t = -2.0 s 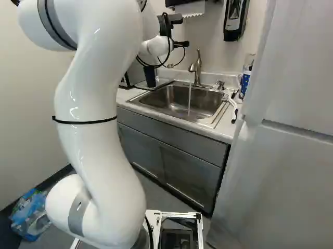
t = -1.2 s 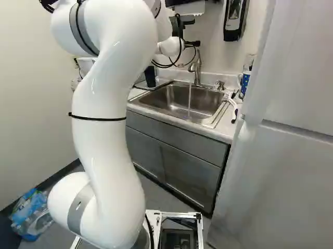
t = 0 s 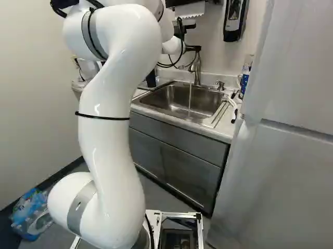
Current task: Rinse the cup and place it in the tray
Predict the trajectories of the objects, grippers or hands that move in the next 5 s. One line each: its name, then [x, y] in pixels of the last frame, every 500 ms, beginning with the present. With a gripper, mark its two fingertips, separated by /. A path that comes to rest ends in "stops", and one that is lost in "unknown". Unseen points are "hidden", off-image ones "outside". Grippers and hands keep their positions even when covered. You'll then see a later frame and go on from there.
black two-finger gripper: [181, 48]/[200, 49] [178, 49]/[200, 50] [176, 49]/[199, 50] [175, 52]/[199, 54] [174, 57]/[199, 59] [174, 68]/[199, 70] [172, 81]/[197, 83] [169, 88]/[195, 91] [169, 91]/[194, 93] stops

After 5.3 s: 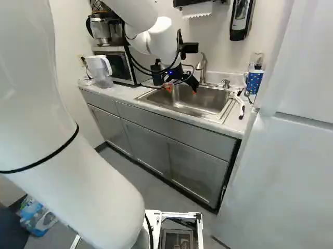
metal faucet handle: [203, 57] [201, 56] [197, 56] [192, 56] [187, 55] [185, 55] [183, 54] stops
black two-finger gripper: [169, 91]/[194, 93] [169, 91]/[194, 93] [169, 91]/[194, 93] [169, 91]/[195, 94] [170, 91]/[195, 94] [170, 91]/[195, 94] [170, 91]/[195, 94] [170, 92]/[195, 94] [169, 93]/[194, 95] [167, 94]/[191, 96] [162, 96]/[187, 99]

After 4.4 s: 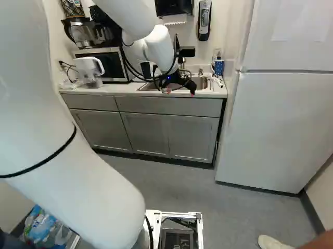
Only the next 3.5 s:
black two-finger gripper: [168, 93]/[192, 96] [163, 96]/[188, 99] [158, 100]/[183, 103] [152, 105]/[177, 107] [147, 112]/[172, 113] [142, 118]/[168, 117] [140, 121]/[166, 119] [139, 123]/[165, 120]

